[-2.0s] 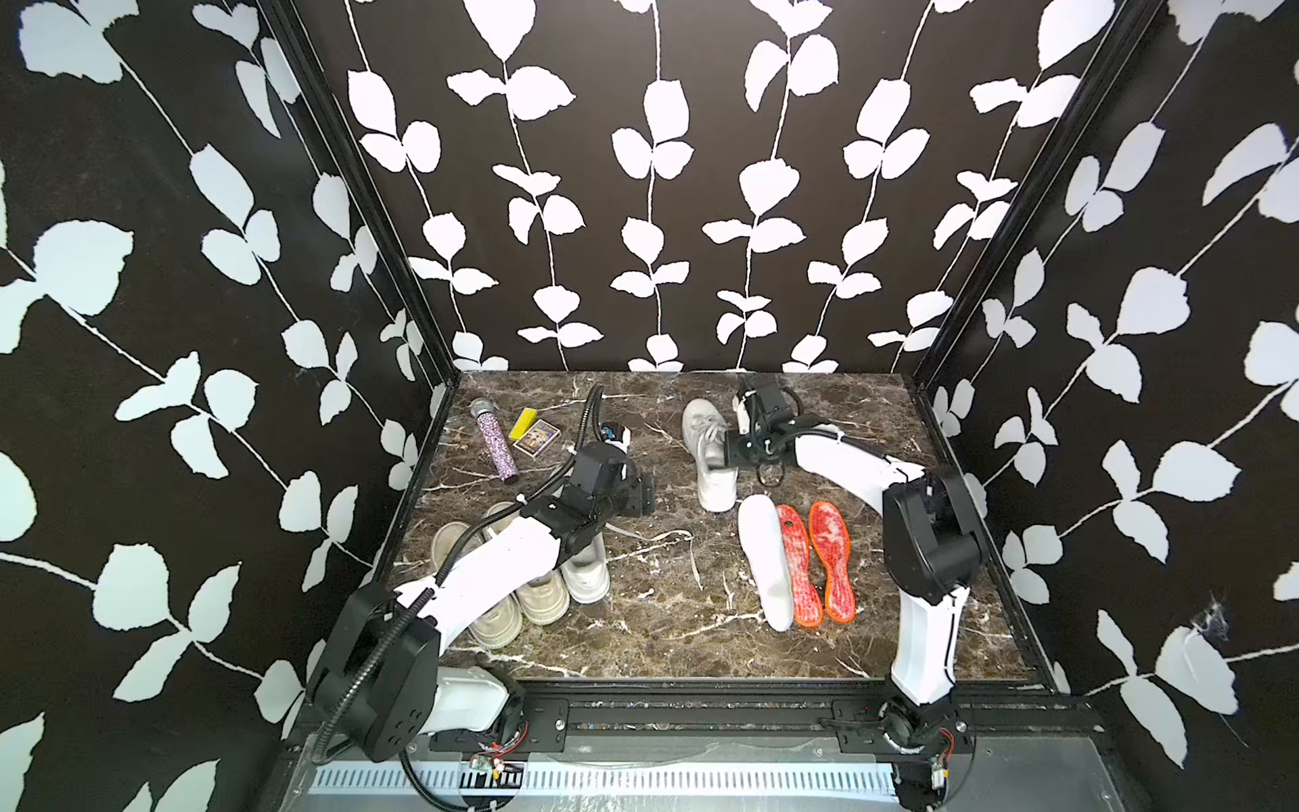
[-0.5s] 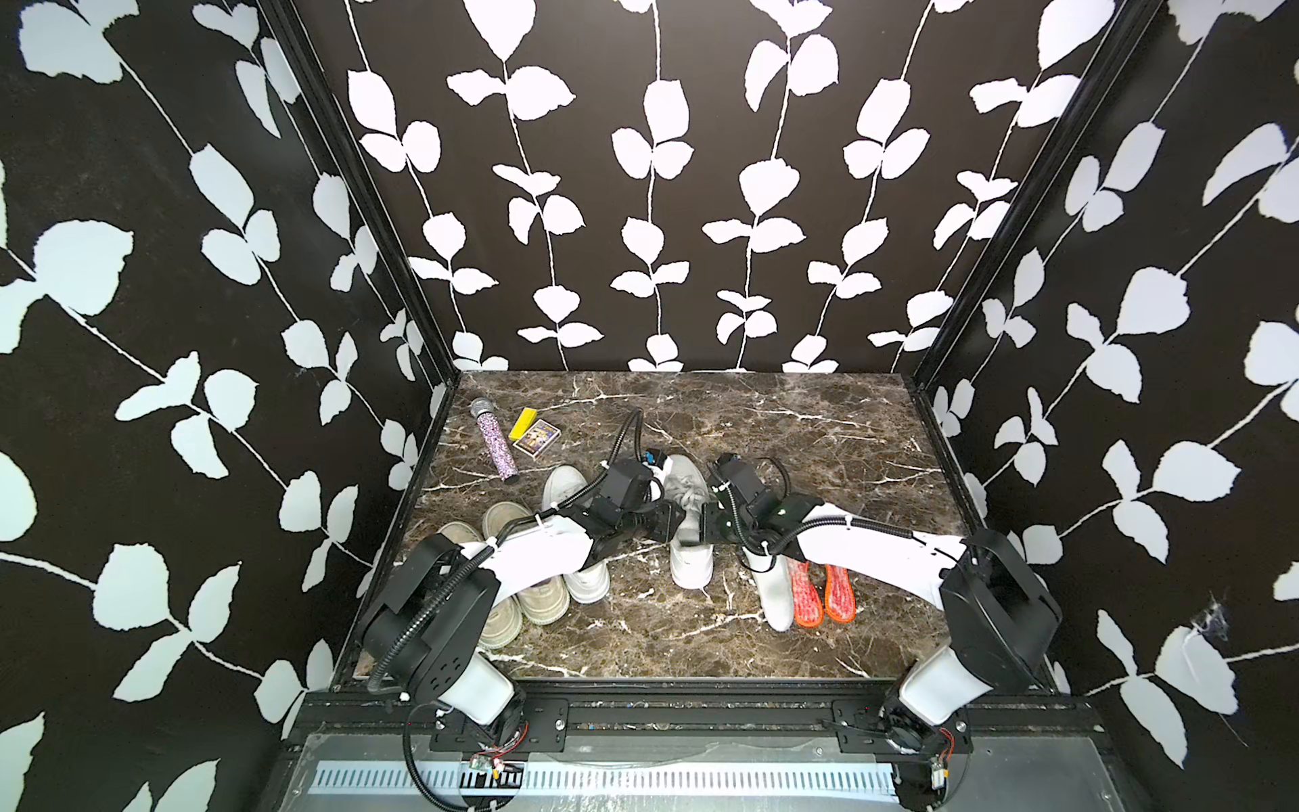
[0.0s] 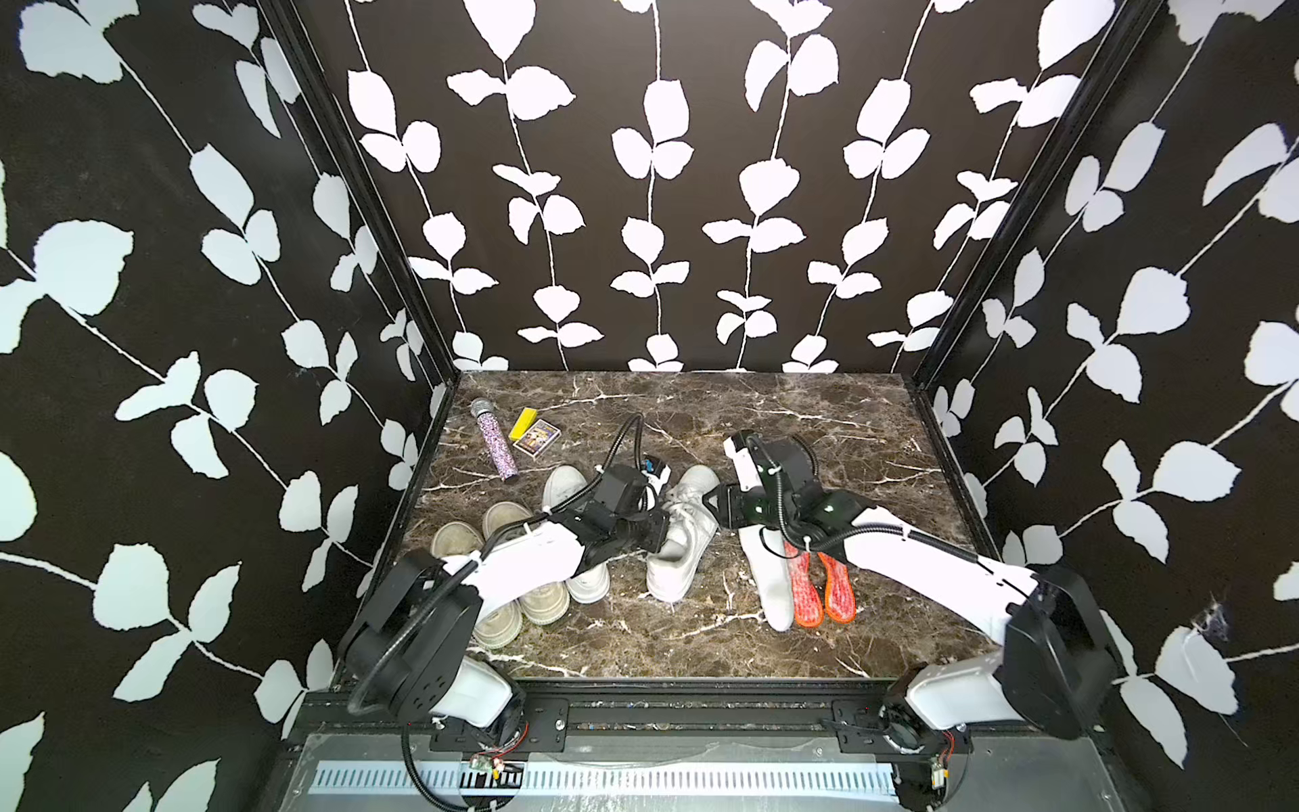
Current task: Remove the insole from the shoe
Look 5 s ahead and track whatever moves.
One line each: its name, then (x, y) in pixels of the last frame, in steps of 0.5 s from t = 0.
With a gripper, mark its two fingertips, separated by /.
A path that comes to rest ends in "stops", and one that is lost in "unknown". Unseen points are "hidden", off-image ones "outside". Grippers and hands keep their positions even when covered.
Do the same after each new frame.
left gripper: (668, 536)/(660, 544) (663, 543)/(654, 550) (658, 550)/(647, 556) stops
right gripper: (702, 499)/(714, 522) (689, 516)/(707, 538) (676, 532)/(700, 554) (675, 528)/(696, 554) (680, 527)/(695, 550) (685, 525)/(698, 545) (681, 537)/(695, 557) (679, 541)/(693, 558) (686, 536)/(697, 554) (706, 526)/(714, 544) (730, 516)/(734, 533)

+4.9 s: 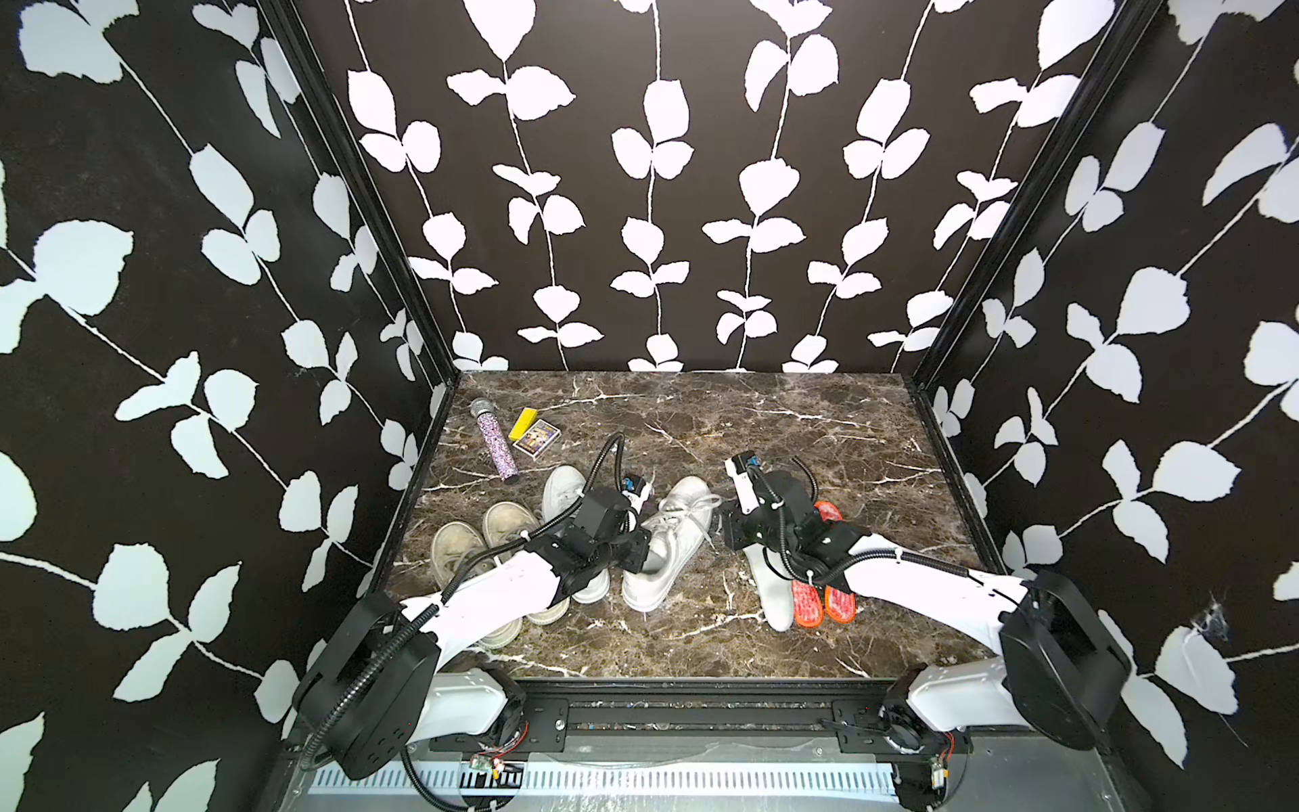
right gripper: (723, 518)/(727, 536) (761, 510)/(763, 522) (709, 517)/(721, 537) (674, 523)/(692, 546) (673, 526)/(688, 546) (697, 525)/(704, 542) (745, 512)/(749, 528) (731, 518)/(737, 538) (672, 538)/(690, 556) (671, 528)/(684, 545) (677, 522)/(686, 537)

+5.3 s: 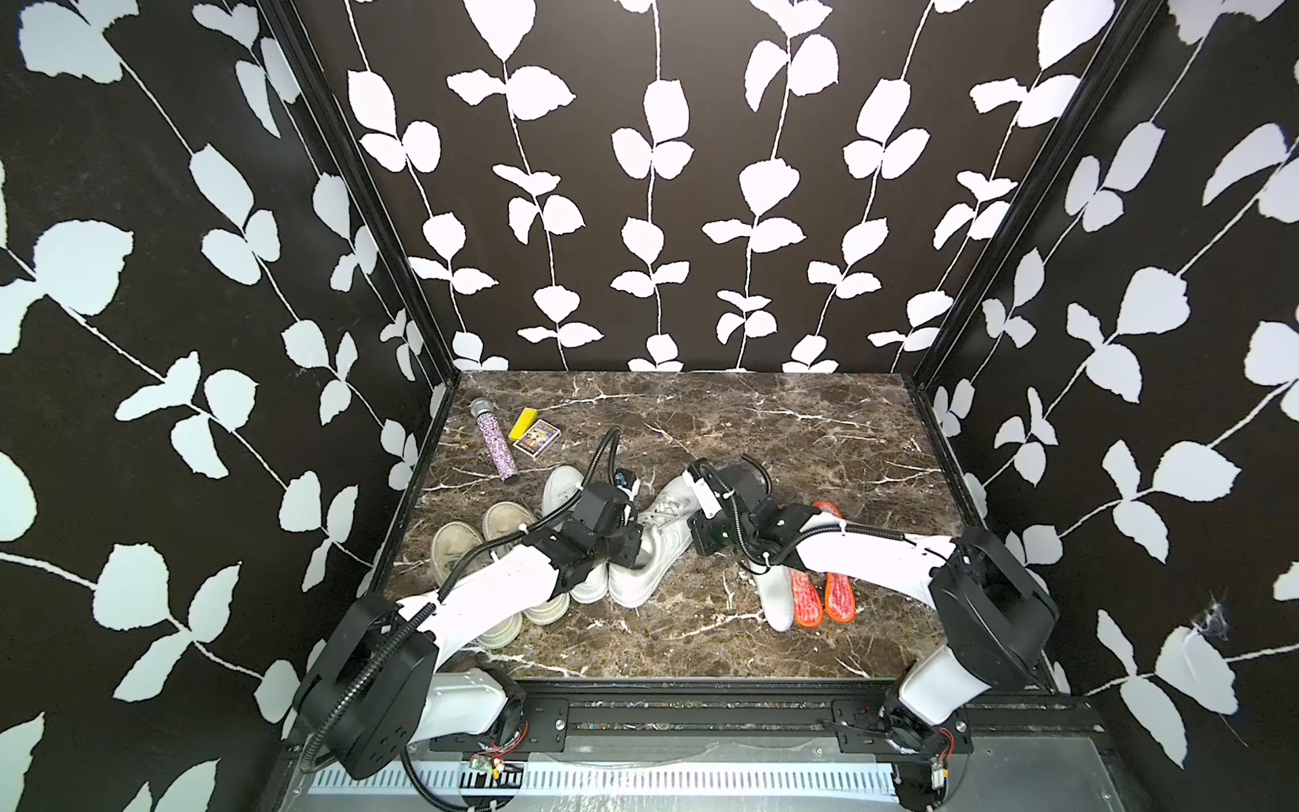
right gripper: (688, 522)/(694, 536) (704, 526)/(708, 538) (735, 522)/(739, 534) (722, 520)/(729, 537) (710, 519)/(720, 540) (694, 520)/(708, 544) (674, 525)/(691, 547) (669, 524)/(685, 543) (680, 524)/(689, 539) (704, 518)/(710, 530) (753, 497)/(757, 510)

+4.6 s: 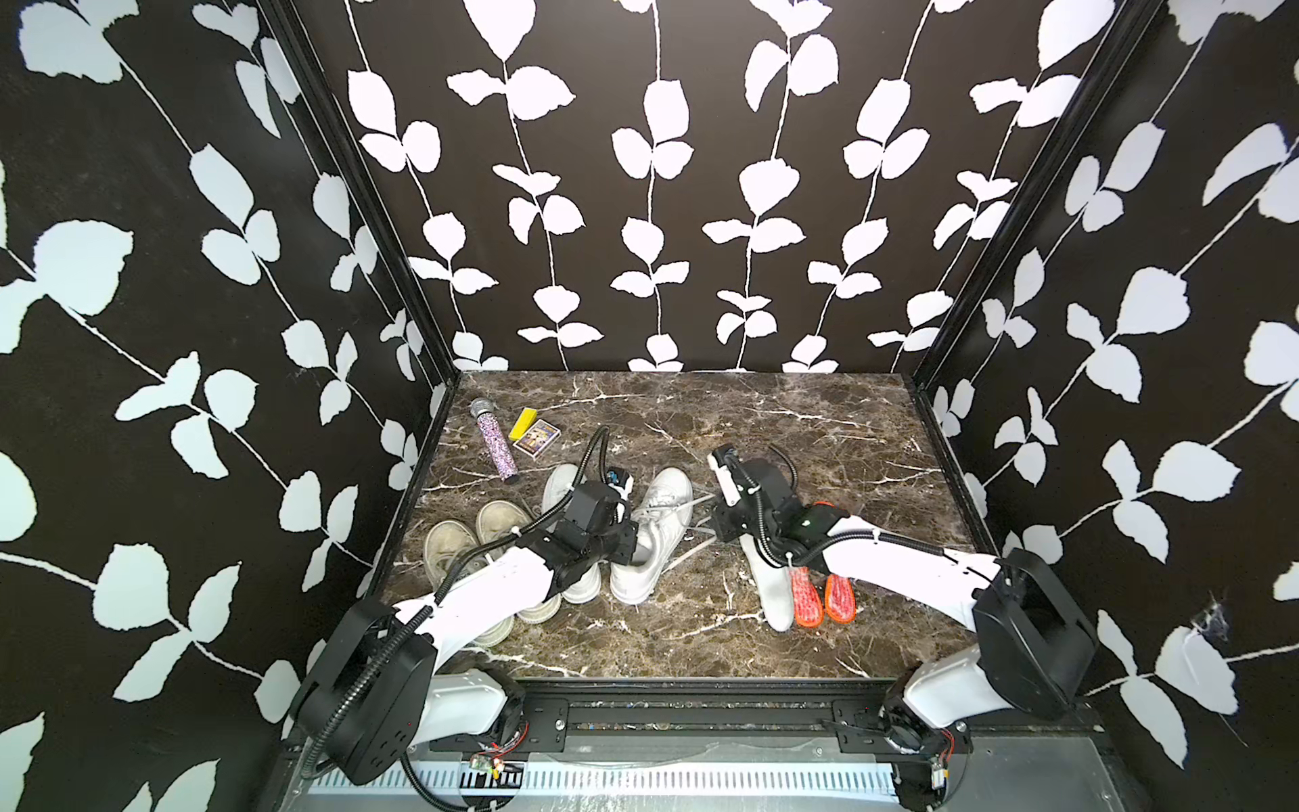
white lace-up sneaker: (652, 536) (649, 536) (649, 536) (652, 537) (656, 539) (660, 541) (663, 543) (666, 545) (669, 548) stops
right gripper: (712, 514)/(718, 526) (763, 493)/(767, 505) (769, 485)/(771, 505) (700, 500)/(713, 524) (663, 512)/(683, 537) (658, 514)/(676, 538) (659, 515)/(674, 535) (662, 518)/(674, 535) (665, 521)/(674, 534) (668, 503)/(675, 514) (671, 479)/(676, 489)

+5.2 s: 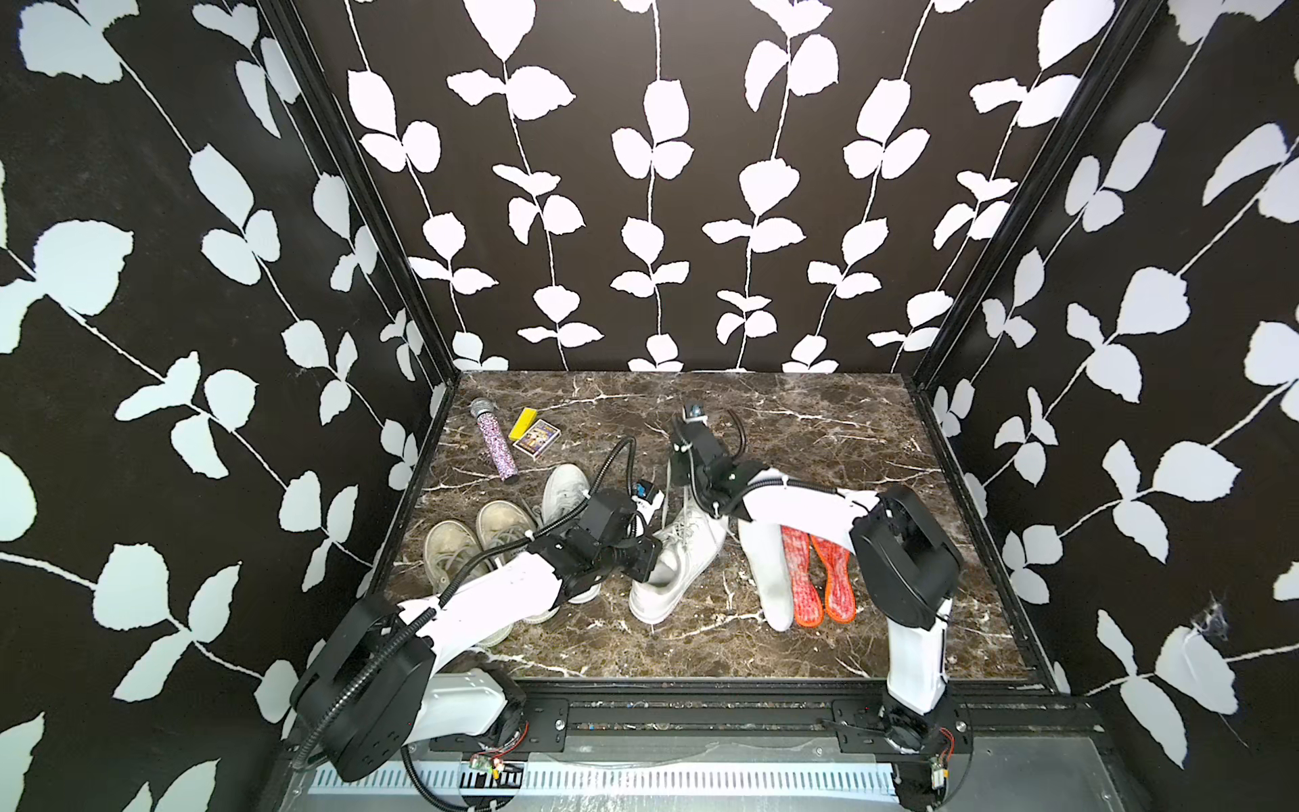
white lace-up sneaker: (678, 556) (673, 555) (668, 555) (667, 532) (670, 518) (674, 516) (676, 514) (680, 510) (682, 520) stops
left gripper: (660, 562)/(649, 568) (655, 562)/(645, 568) (651, 562)/(641, 568) (660, 538)/(651, 545) (668, 520)/(660, 529) (672, 516)/(664, 524) (676, 518)/(668, 526) (662, 518)/(658, 530) (667, 523)/(661, 533) stops
right gripper: (672, 469)/(676, 479) (690, 449)/(694, 463) (709, 430)/(711, 447) (688, 473)/(695, 495) (675, 506)/(684, 528) (680, 514)/(688, 532) (682, 514)/(690, 532) (700, 510)/(708, 524) (699, 516)/(708, 532) (693, 523)/(706, 542) (675, 535)/(690, 553)

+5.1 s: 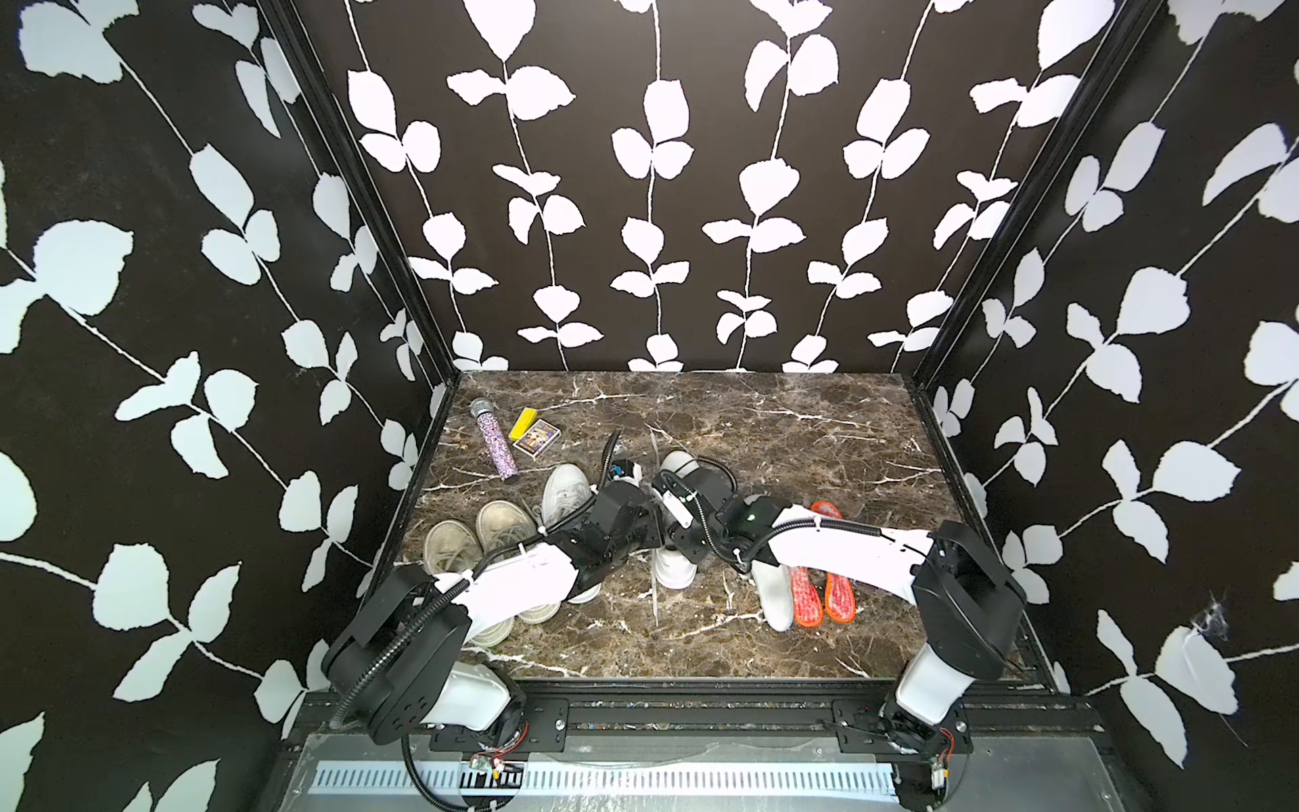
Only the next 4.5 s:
white lace-up sneaker: (676, 520) (671, 521) (675, 526) (682, 534) (689, 543) stops
left gripper: (666, 530)/(660, 540) (658, 534)/(654, 544) (664, 537)/(658, 547) (671, 540)/(664, 550) (675, 544)/(667, 552) (675, 545)/(667, 553) (671, 554)/(662, 563) (668, 562)/(658, 572) (671, 557)/(661, 568) (684, 546)/(672, 559)
right gripper: (670, 538)/(686, 556) (663, 535)/(678, 550) (673, 534)/(685, 548) (684, 532)/(696, 547) (693, 528)/(705, 546) (696, 530)/(708, 548) (698, 532)/(710, 550) (701, 533)/(713, 551) (705, 535)/(718, 554) (710, 541)/(726, 561)

